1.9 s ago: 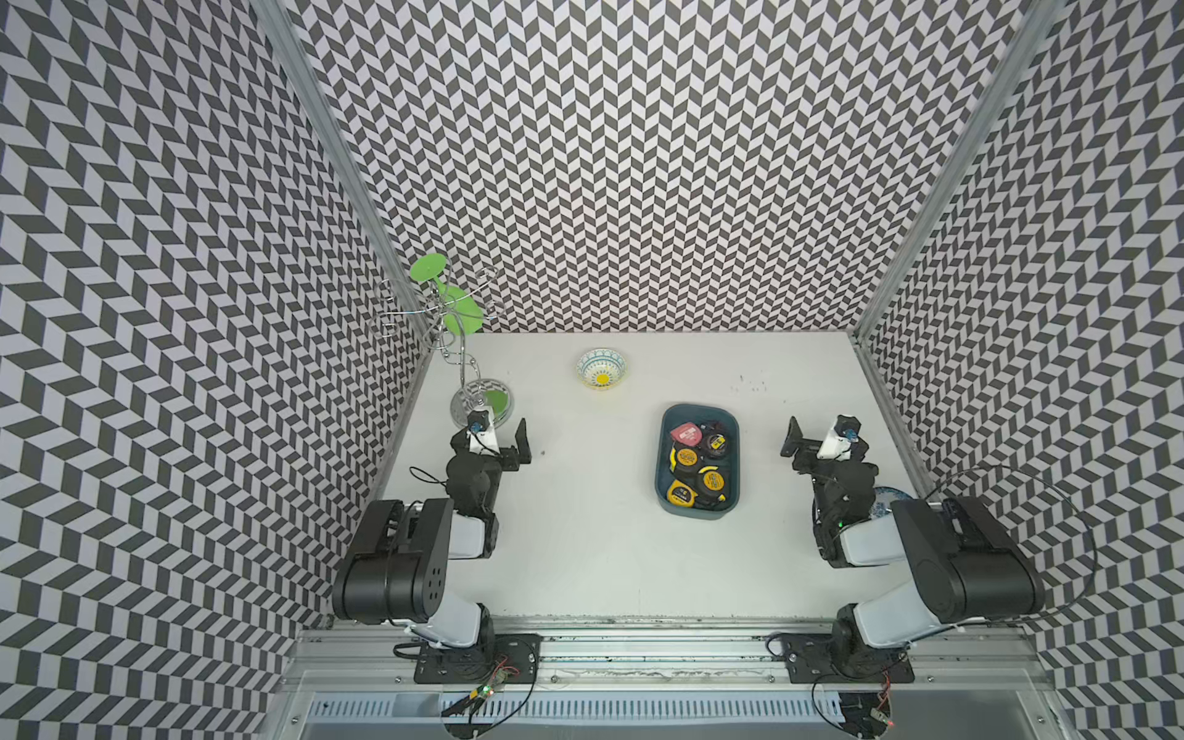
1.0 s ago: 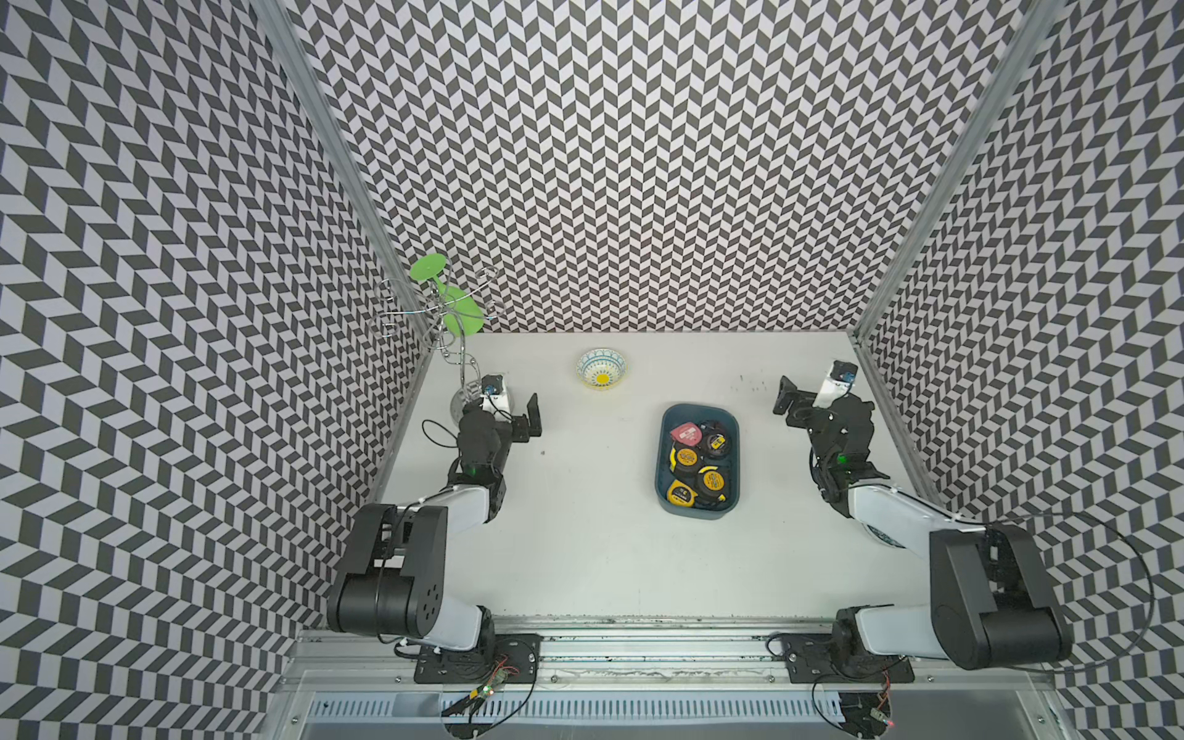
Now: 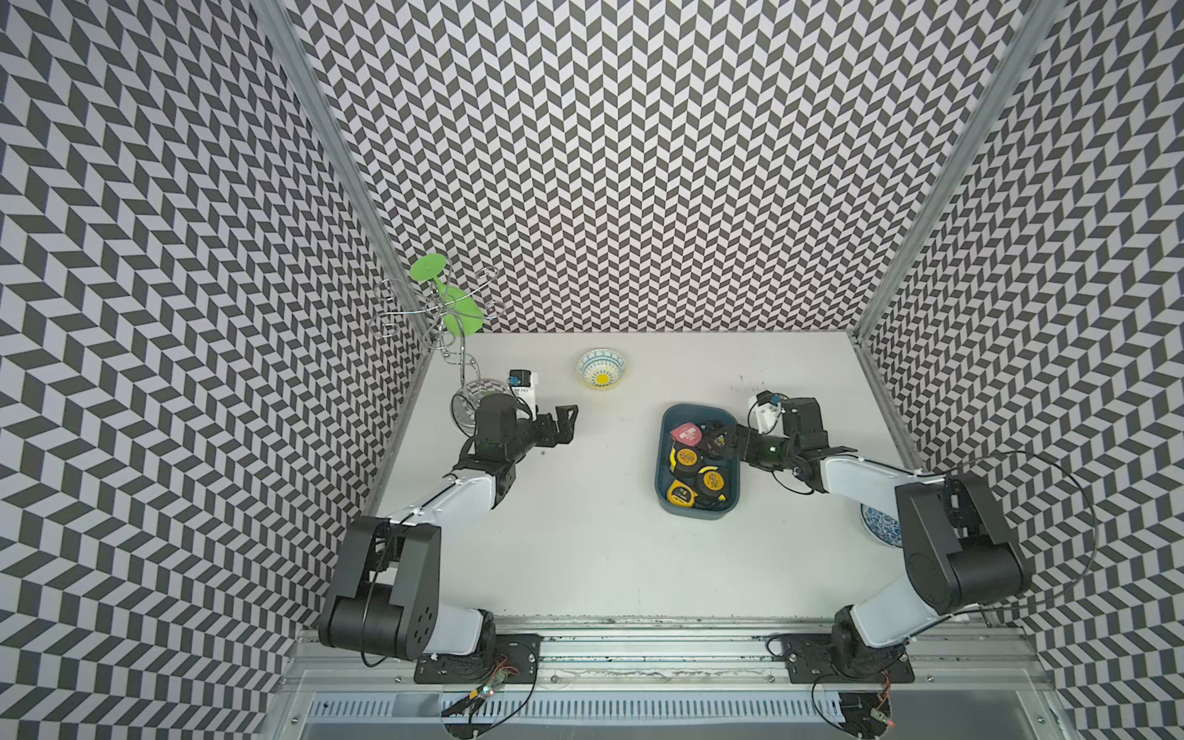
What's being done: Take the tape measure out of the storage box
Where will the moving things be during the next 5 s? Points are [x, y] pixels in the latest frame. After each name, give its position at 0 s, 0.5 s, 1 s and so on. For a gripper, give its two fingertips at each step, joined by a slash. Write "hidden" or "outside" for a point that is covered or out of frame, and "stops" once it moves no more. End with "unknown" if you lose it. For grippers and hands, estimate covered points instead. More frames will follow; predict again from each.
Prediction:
dark teal storage box: [697, 461] [666, 472] [638, 487] stops
small black tape measure: [716, 442] [677, 450] [644, 461] [644, 461] [644, 461] hidden hidden hidden hidden [659, 433] [679, 404]
pink tape measure: [686, 435] [646, 446] [612, 462] stops
black and yellow tape measure: [684, 459] [651, 474] [622, 490] stops
black and yellow tape measure: [712, 483] [684, 490] [659, 499] stops
yellow tape measure: [681, 494] [659, 511] [638, 527] stops
robot's left gripper: [539, 408]/[577, 409] [539, 409]/[578, 410] [546, 419]/[585, 421] [601, 434]/[638, 440] [634, 432]/[666, 441] [636, 454]/[667, 466] [633, 452]/[664, 465] [633, 457]/[661, 469] [636, 457]/[659, 467] [643, 432]/[669, 439] [664, 409]/[691, 406]
robot's right gripper: [707, 439]/[736, 449] [666, 449]/[695, 457] [635, 451]/[663, 459] [674, 433]/[704, 444] [708, 430]/[738, 444] [721, 432]/[751, 448] [724, 431]/[754, 448] [728, 429]/[756, 447] [727, 429]/[755, 447] [722, 426]/[749, 441] [706, 430]/[732, 438]

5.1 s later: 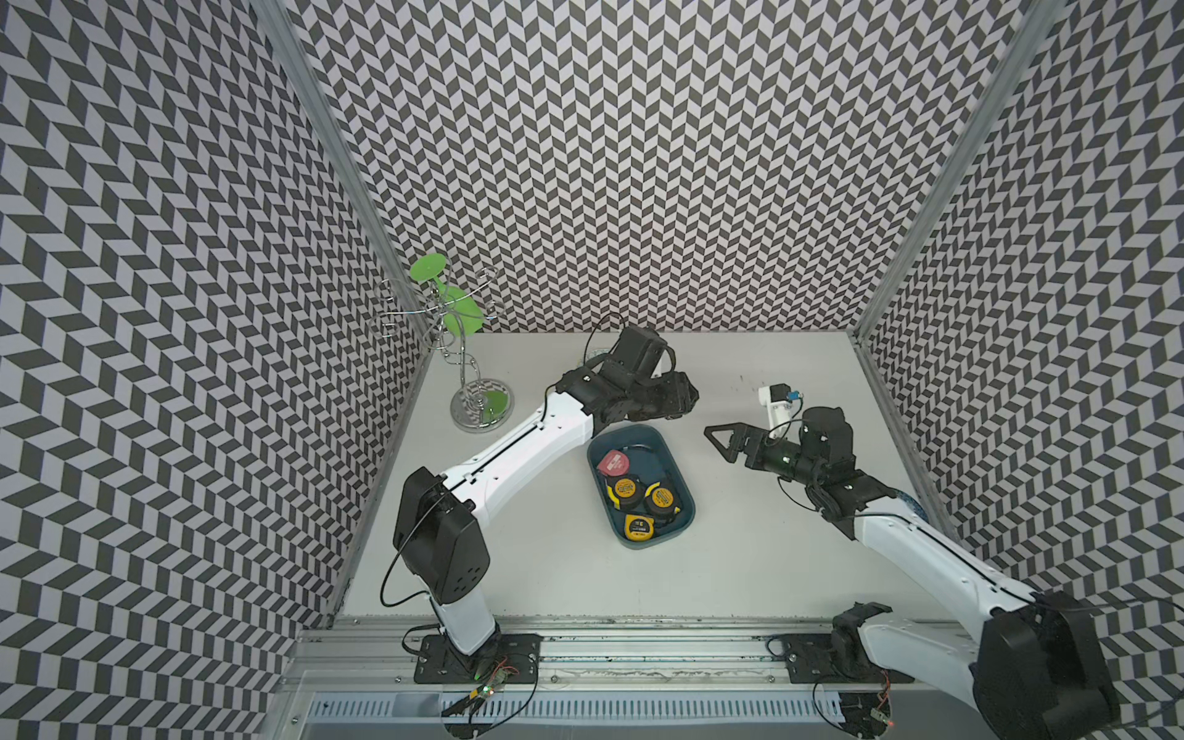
small black tape measure: [684, 396] [697, 396] [707, 403] [711, 407] [734, 420] [736, 464] [741, 472] stops
robot's left gripper: [670, 402]/[697, 396] [689, 406]/[712, 392] [699, 416]/[720, 401] [699, 412]/[721, 398] [650, 405]/[688, 386] [623, 426]/[666, 413] [619, 432]/[663, 422] [613, 446]/[659, 442] [608, 448]/[653, 453] [598, 455]/[640, 469] [599, 459]/[639, 474]
robot's right gripper: [705, 431]/[730, 437] [701, 416]/[726, 418] [702, 411]/[720, 413] [704, 409]/[713, 409] [734, 423]/[742, 428] [739, 465]/[745, 474] [740, 468]/[750, 485] [742, 462]/[761, 488] [746, 451]/[768, 480] stops

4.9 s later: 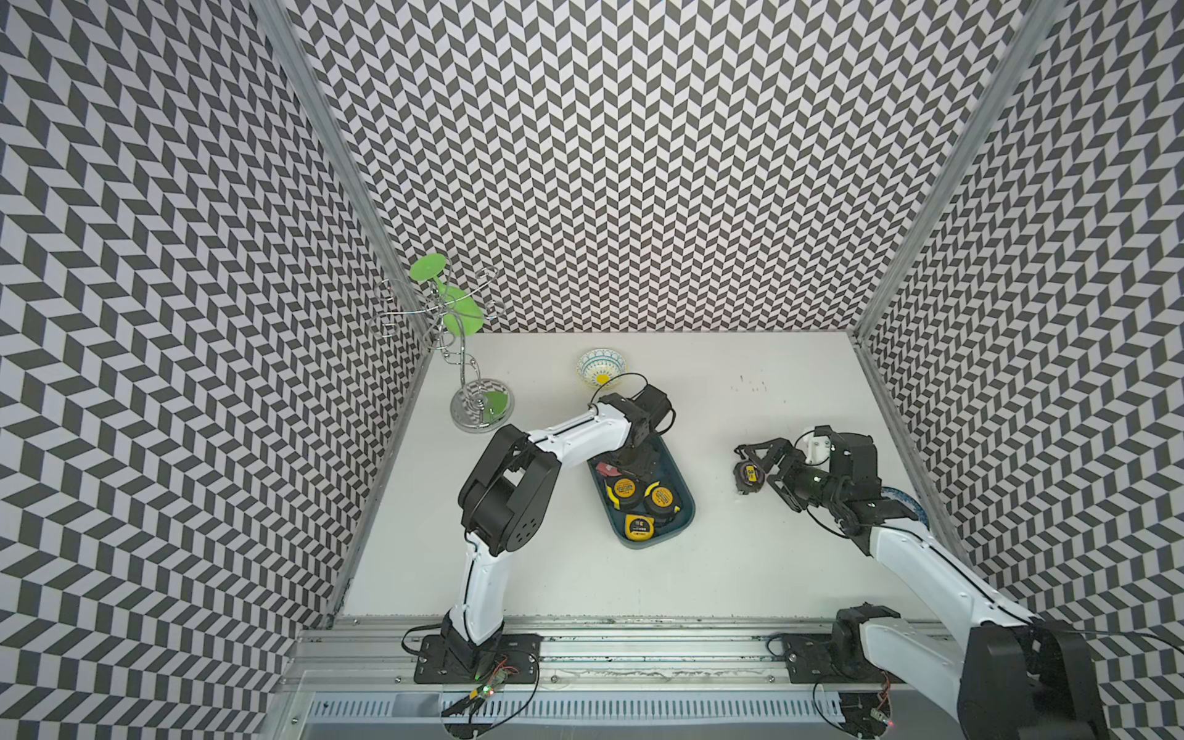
pink tape measure: [612, 462] [615, 464] [617, 464] [618, 464] [622, 454] [641, 423] [668, 422] [681, 418] [687, 416] [689, 416] [698, 418]
robot's left gripper: [599, 458]/[640, 474] [606, 459]/[641, 472] [608, 460]/[639, 472] [610, 459]/[634, 469] [612, 451]/[637, 459] [635, 411]/[663, 411] [662, 414]/[688, 404] [670, 419]/[693, 403] [677, 418]/[698, 401] [677, 419]/[698, 401] [625, 423]/[664, 401]
robot's right gripper: [747, 448]/[768, 478] [747, 448]/[767, 477] [745, 446]/[765, 476] [744, 446]/[764, 476] [743, 443]/[762, 472] [730, 440]/[750, 461] [693, 437]/[714, 440] [680, 432]/[703, 432] [679, 420]/[695, 420] [682, 420]/[690, 419] [697, 415]/[704, 417]

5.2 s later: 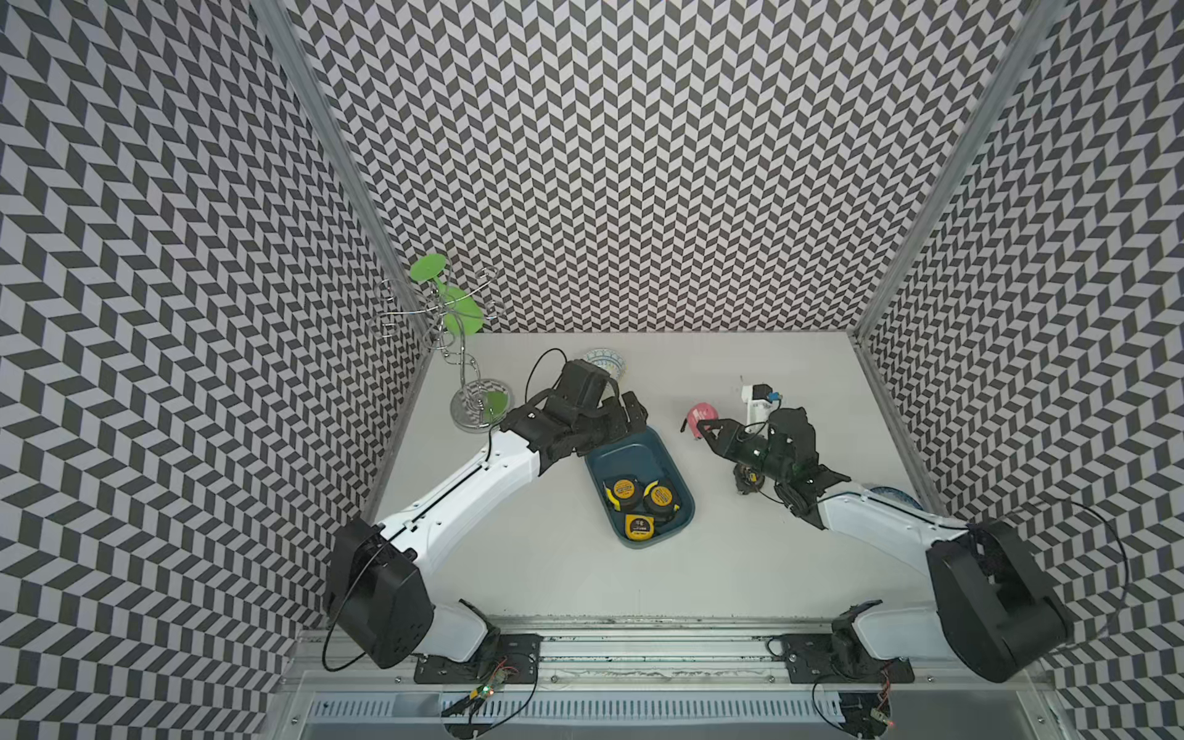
pink tape measure: [701, 418] [686, 444] stops
black and yellow tape measure: [623, 490] [623, 490] [623, 490] [623, 490] [623, 490] [623, 490] [623, 490] [623, 490] [623, 490] [623, 490] [631, 465]
robot's left gripper: [605, 432]/[646, 413] [587, 448]/[631, 435] [587, 448]/[632, 436] [594, 450]/[639, 443] [603, 453]/[649, 465] [598, 452]/[634, 482] [609, 471]/[637, 503] [609, 476]/[637, 508] [611, 479]/[635, 507] [612, 479]/[635, 506] [621, 453]/[648, 476]
robot's right gripper: [697, 424]/[703, 427] [685, 445]/[691, 450] [685, 450]/[691, 457] [683, 449]/[700, 464] [685, 439]/[710, 460] [693, 445]/[721, 468] [700, 458]/[728, 483] stops

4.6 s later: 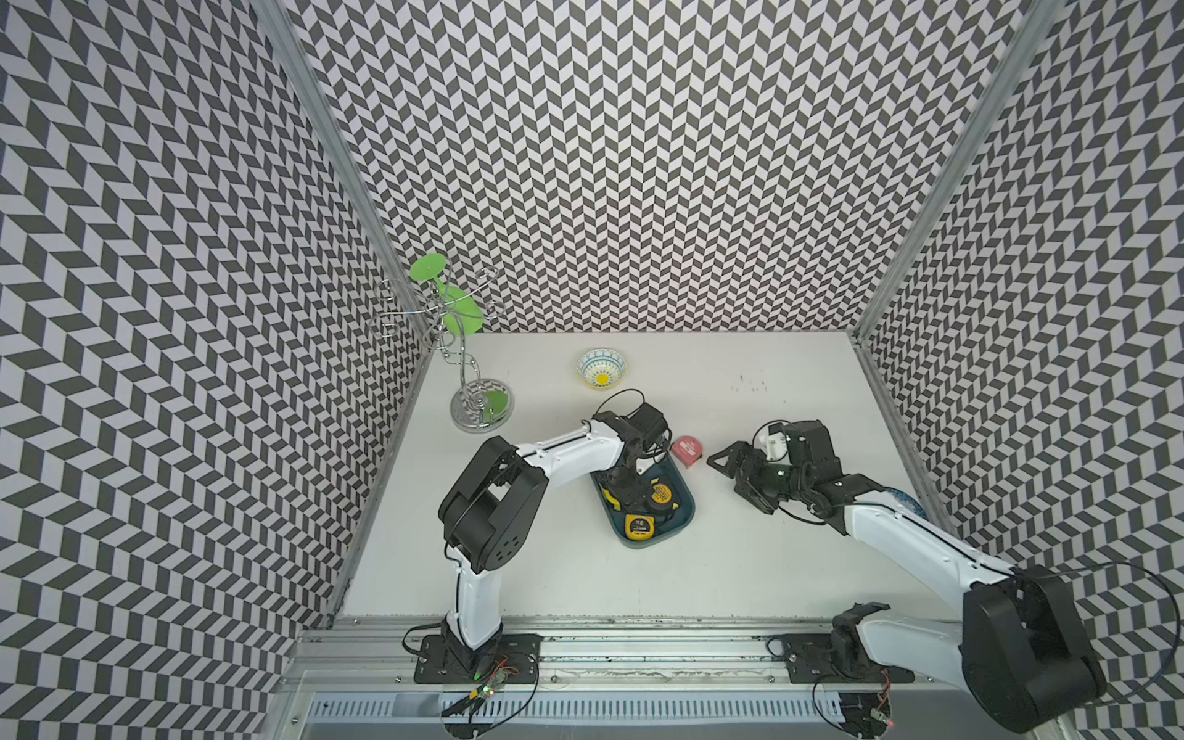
black and yellow tape measure: [623, 490] [634, 455] [646, 433] [657, 426] [668, 427] [676, 428] [680, 432] [683, 437] [710, 454] [736, 472] [742, 522]
robot's left gripper: [611, 479]/[635, 504] [623, 446]/[652, 467] [632, 421]/[669, 430] [638, 429]/[674, 418] [652, 429]/[683, 409] [658, 434]/[688, 413] [662, 436]/[691, 414] [661, 438]/[690, 416] [658, 429]/[697, 404] [626, 420]/[669, 405] [619, 431]/[664, 422]
robot's right gripper: [709, 460]/[735, 488] [710, 458]/[735, 486] [710, 453]/[734, 477] [685, 453]/[709, 463] [667, 452]/[696, 456] [659, 436]/[685, 440] [658, 434]/[684, 438] [668, 435]/[676, 436] [687, 434]/[697, 436] [730, 475]/[739, 481] [737, 526]/[745, 535]

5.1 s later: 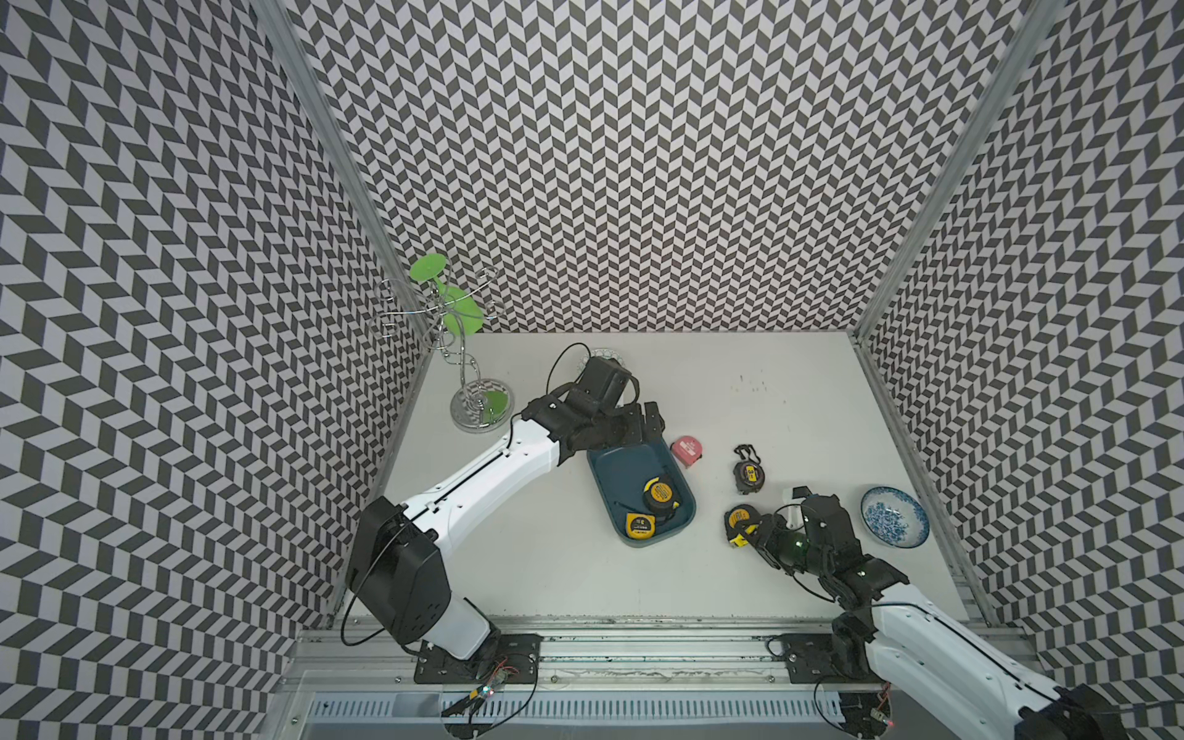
black and yellow tape measure: [659, 494] [659, 494] hidden hidden hidden hidden [653, 490] [653, 490] [652, 489] [645, 480] [648, 459]
robot's left gripper: [619, 433]/[664, 426] [626, 458]/[673, 458] [628, 481]/[675, 484] [631, 494]/[676, 505] [627, 484]/[669, 500] [624, 482]/[669, 496] [636, 482]/[681, 481] [631, 486]/[675, 483] [634, 485]/[671, 485] [631, 486]/[663, 484] [632, 453]/[664, 443]
robot's right gripper: [736, 526]/[745, 535] [735, 525]/[750, 543] [731, 515]/[760, 542] [739, 495]/[769, 521] [738, 497]/[768, 524] [736, 491]/[766, 518] [737, 487]/[767, 513] [741, 483]/[770, 509] [741, 479]/[769, 506] [736, 476]/[763, 502] [717, 474]/[742, 490]

